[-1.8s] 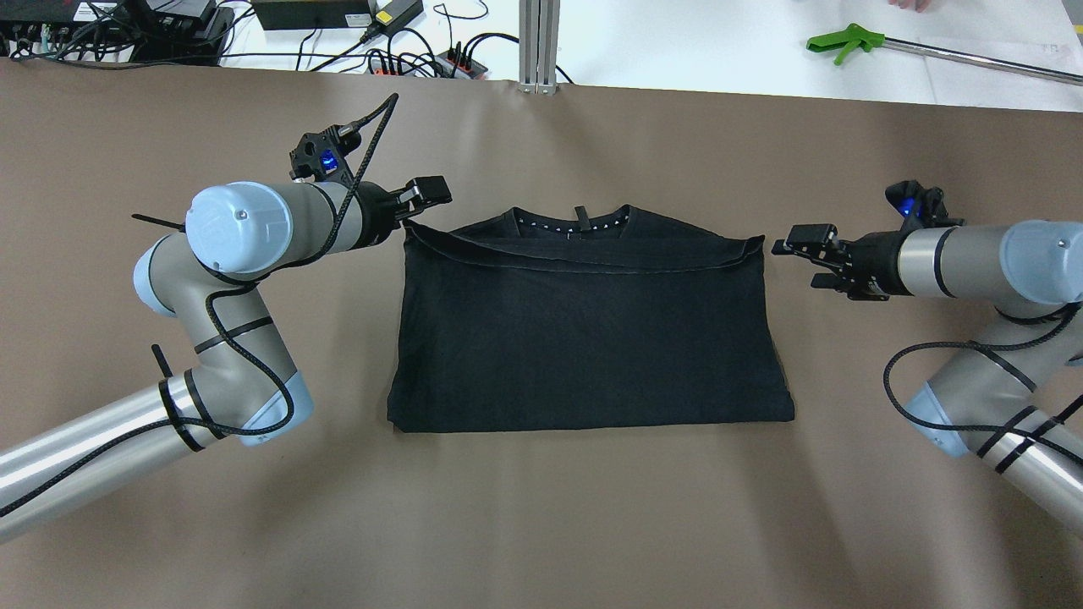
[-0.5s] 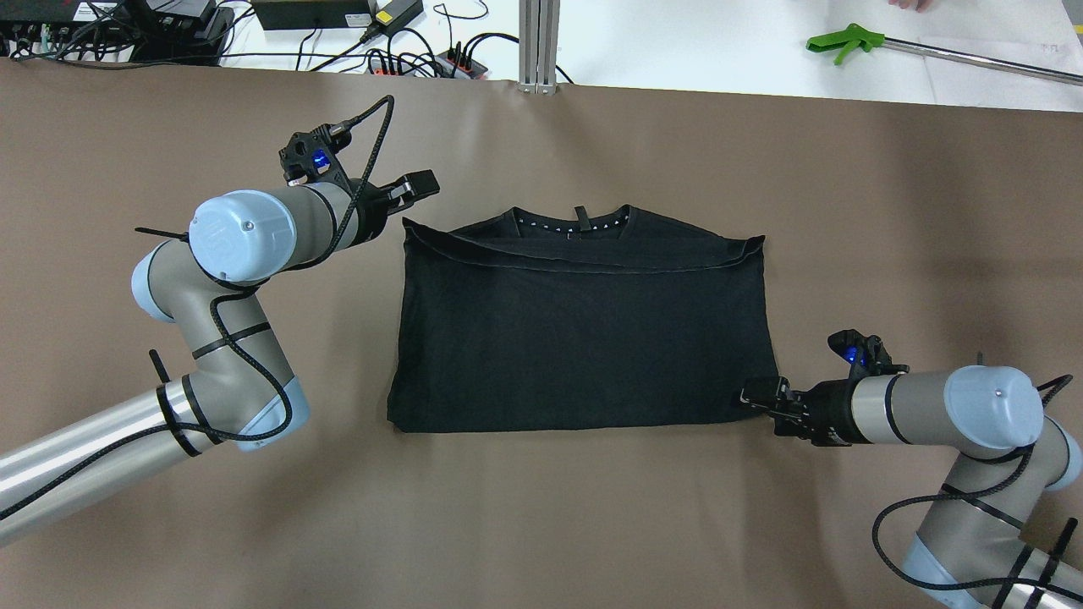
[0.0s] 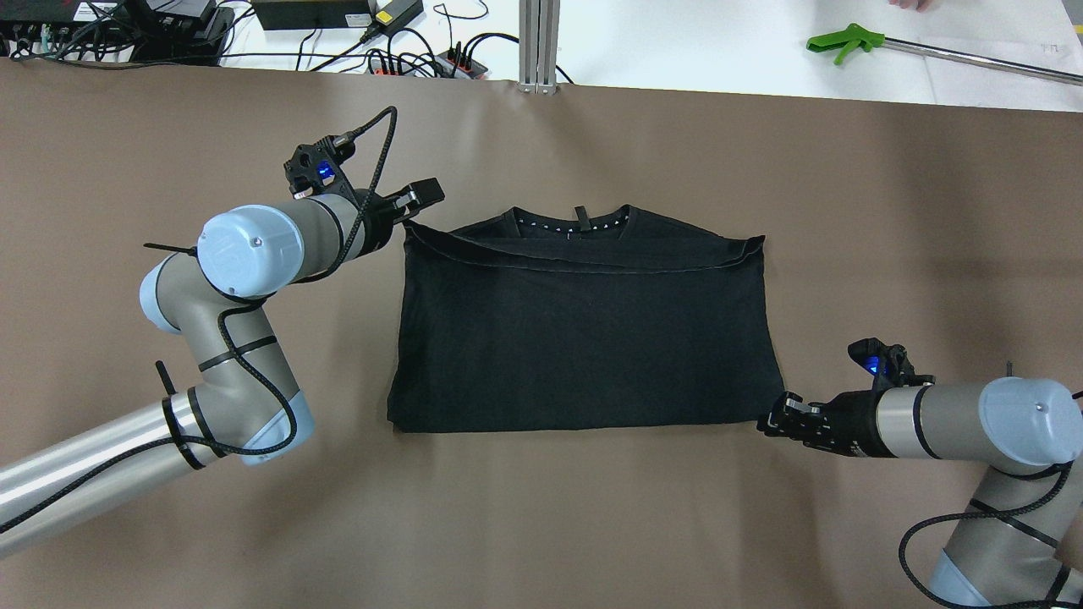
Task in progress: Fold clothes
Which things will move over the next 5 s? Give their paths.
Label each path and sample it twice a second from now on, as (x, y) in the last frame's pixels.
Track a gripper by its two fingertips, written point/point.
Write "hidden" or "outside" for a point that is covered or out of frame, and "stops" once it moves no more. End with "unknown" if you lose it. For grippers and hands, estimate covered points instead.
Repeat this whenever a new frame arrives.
black T-shirt: (585, 328) (585, 328) (585, 328) (585, 328) (585, 328) (585, 328) (585, 328) (585, 328) (585, 328) (581, 342) (571, 372)
robot's left gripper: (396, 221)/(443, 196) (421, 227)/(468, 202) (430, 225)/(477, 200) (435, 223)/(484, 199) (440, 221)/(488, 197) stops
robot's right gripper: (759, 420)/(767, 426) (765, 414)/(789, 429) (743, 384)/(786, 413) (731, 370)/(775, 399) (753, 376)/(798, 405) (762, 381)/(806, 411) (759, 387)/(803, 416) (754, 400)/(782, 417) (755, 410)/(759, 413) (744, 442)/(748, 445) (700, 516)/(705, 518)

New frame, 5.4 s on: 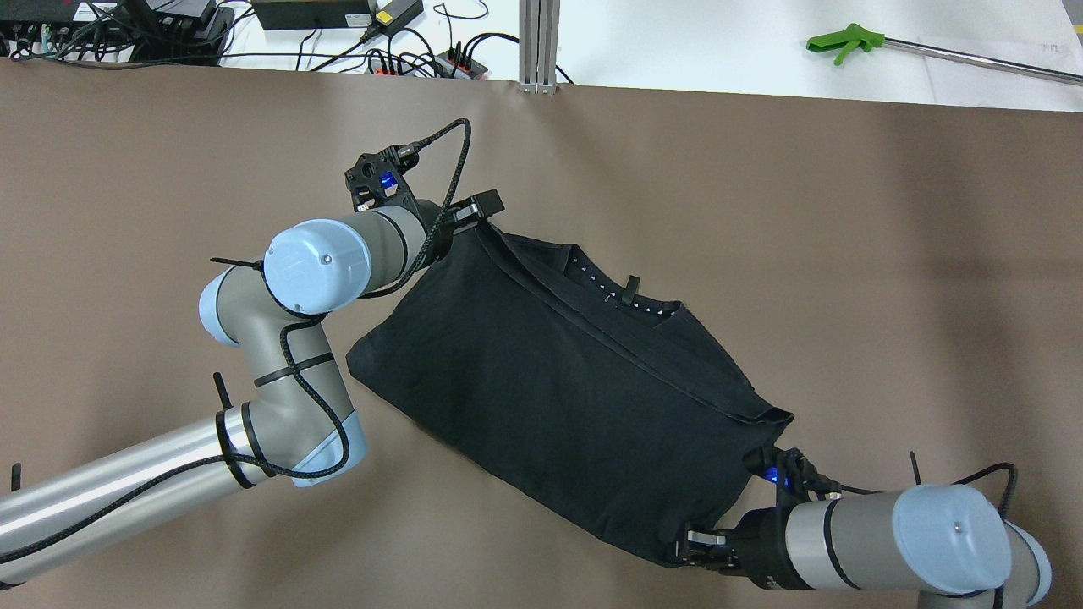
black T-shirt: (565, 389) (558, 410) (557, 414) (557, 414) (557, 414) (557, 414) (557, 414) (557, 414) (557, 414) (557, 414) (552, 407)
robot's left gripper: (445, 229)/(494, 205) (432, 225)/(481, 201) (407, 241)/(455, 217) (383, 281)/(430, 254) (342, 315)/(386, 292) (326, 322)/(371, 301) (324, 343)/(369, 325) (336, 353)/(375, 338) (363, 351)/(370, 348) (363, 342)/(364, 342) (374, 303)/(375, 303)
robot's right gripper: (655, 559)/(659, 561) (594, 582)/(616, 588) (616, 477)/(669, 493) (635, 389)/(689, 400) (641, 377)/(694, 388) (640, 377)/(693, 388) (644, 371)/(697, 383) (646, 370)/(699, 383) (647, 369)/(700, 383) (648, 370)/(700, 383) (656, 374)/(709, 387)

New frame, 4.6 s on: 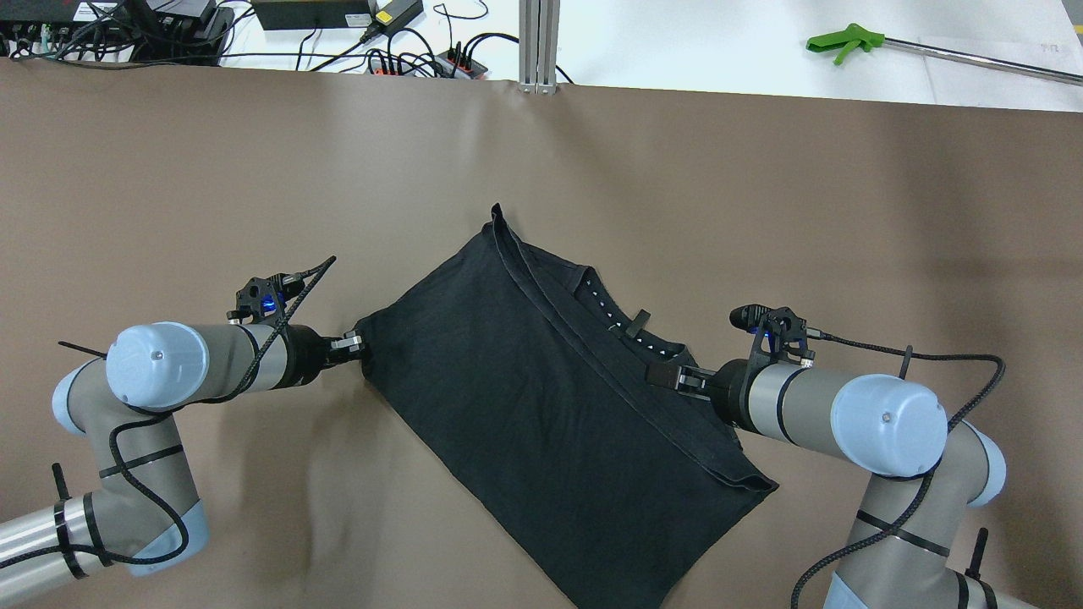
black T-shirt: (557, 414) (551, 405) (546, 373) (539, 350) (534, 340) (528, 330) stops
robot's left gripper: (361, 340)/(362, 339) (379, 294)/(380, 293) (408, 219)/(409, 219) (451, 175)/(452, 175) (441, 156)/(442, 155) (427, 153)/(457, 144) (427, 139)/(479, 124) (427, 125)/(480, 108) (417, 124)/(470, 106) stops
robot's right gripper: (648, 370)/(701, 384) (657, 374)/(709, 387) (658, 376)/(710, 389) (661, 377)/(714, 391) (656, 378)/(709, 391) (646, 362)/(701, 372) (608, 319)/(666, 322) (581, 279)/(636, 274) (573, 263)/(626, 256) (571, 269)/(624, 262) (576, 278)/(625, 271)

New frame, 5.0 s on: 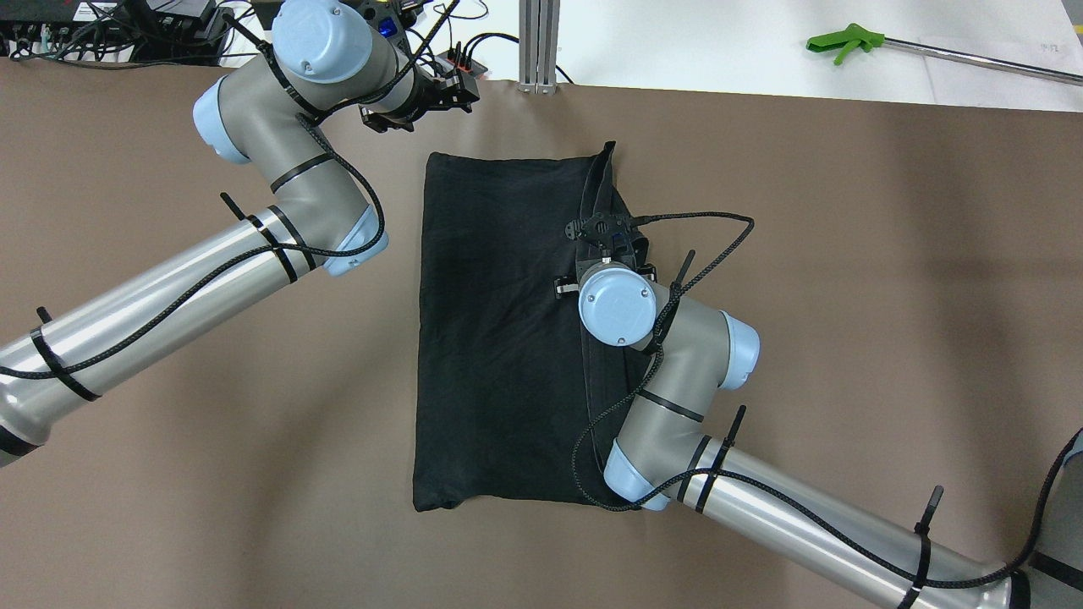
robot's left gripper: (414, 125)/(467, 108) (418, 129)/(470, 112) (424, 132)/(476, 115) (430, 138)/(482, 121) (435, 147)/(487, 130) stops
robot's right gripper: (576, 278)/(625, 271) (588, 275)/(636, 267) (614, 266)/(663, 256) (646, 261)/(695, 250) (665, 245)/(716, 233) (623, 245)/(676, 240) (611, 245)/(663, 238) (618, 244)/(669, 236) (645, 244)/(696, 234) (685, 226)/(737, 216) (638, 253)/(693, 250)

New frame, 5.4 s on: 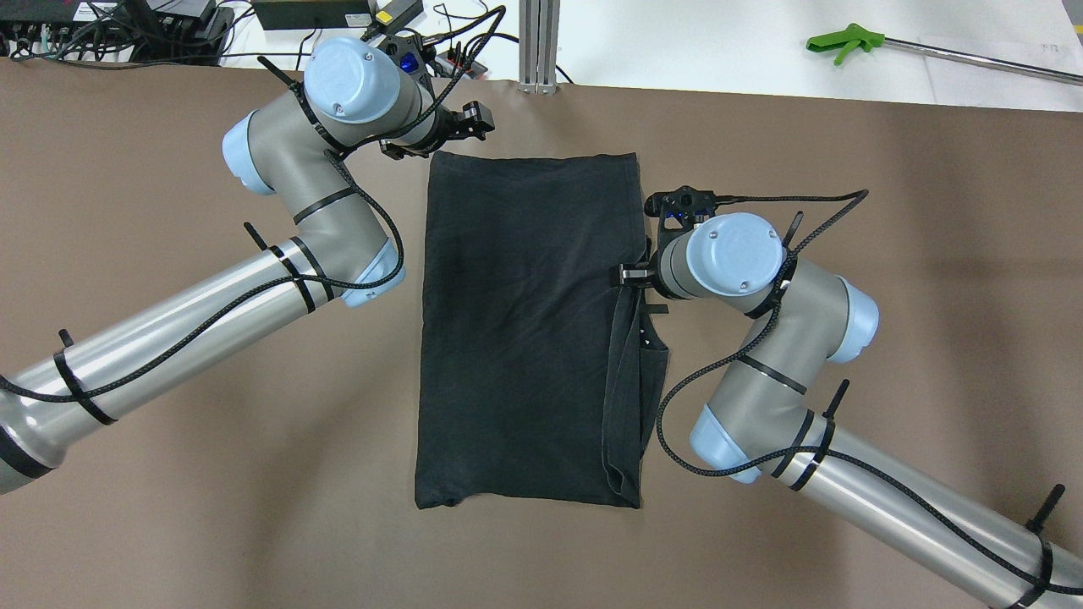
robot's right gripper: (620, 291)/(675, 289) (609, 305)/(664, 303) (605, 312)/(660, 309) (618, 319)/(672, 313) (668, 330)/(724, 318) (656, 318)/(715, 309) (593, 306)/(651, 310) (581, 330)/(632, 337) (599, 341)/(648, 351) (598, 349)/(647, 361) (600, 355)/(649, 374)

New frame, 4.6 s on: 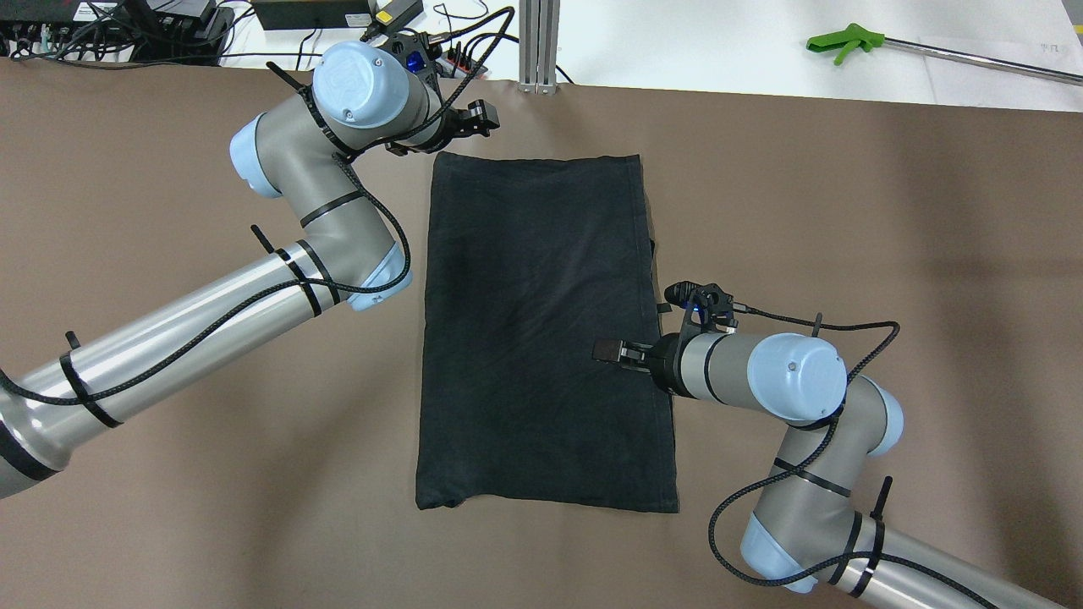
robot's left gripper: (432, 146)/(484, 131) (431, 146)/(484, 130) (433, 145)/(485, 129) (432, 142)/(484, 126) (429, 144)/(481, 128) (427, 144)/(480, 129) (429, 145)/(481, 130) (429, 144)/(481, 128) (444, 182)/(493, 156) (416, 286)/(464, 257) (382, 402)/(428, 378)
robot's right gripper: (595, 350)/(644, 362) (602, 356)/(651, 376) (619, 397)/(665, 425) (606, 441)/(653, 467) (591, 444)/(637, 468) (574, 437)/(601, 452) (583, 438)/(586, 440) (574, 431)/(577, 432) (573, 429)/(576, 430) (580, 418)/(583, 420) (581, 413)/(584, 414)

